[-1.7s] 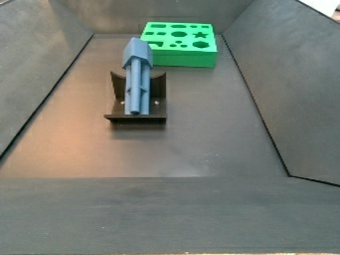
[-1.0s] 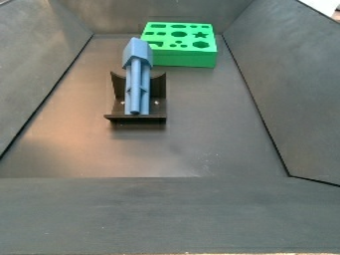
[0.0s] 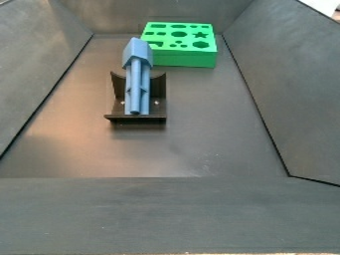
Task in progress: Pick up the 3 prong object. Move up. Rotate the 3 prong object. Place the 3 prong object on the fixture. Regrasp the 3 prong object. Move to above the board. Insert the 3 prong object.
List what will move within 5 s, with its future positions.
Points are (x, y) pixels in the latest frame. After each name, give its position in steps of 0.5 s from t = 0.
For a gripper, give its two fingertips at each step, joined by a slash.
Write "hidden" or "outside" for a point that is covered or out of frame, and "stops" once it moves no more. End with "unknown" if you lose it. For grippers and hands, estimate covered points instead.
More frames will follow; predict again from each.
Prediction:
blue three-prong object: (137, 74) (137, 74) (137, 74) (137, 74) (137, 74) (137, 71) (137, 67) (137, 62) (134, 40) (130, 10) hidden
gripper: outside outside outside outside outside (117, 24)/(159, 21) (119, 53)/(158, 50) (131, 66)/(148, 65) (127, 33)/(145, 32) outside outside

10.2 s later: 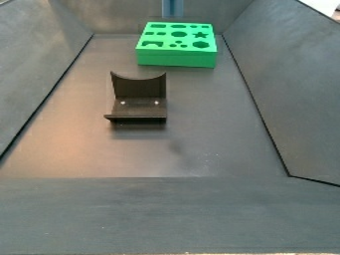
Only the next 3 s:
blue three-prong object: (173, 1) (174, 3) (176, 9) (177, 14) (179, 18) (179, 24) (179, 30)
gripper: outside outside outside outside (173, 1)/(184, 3) (174, 4)/(185, 6) (174, 21)/(185, 24)

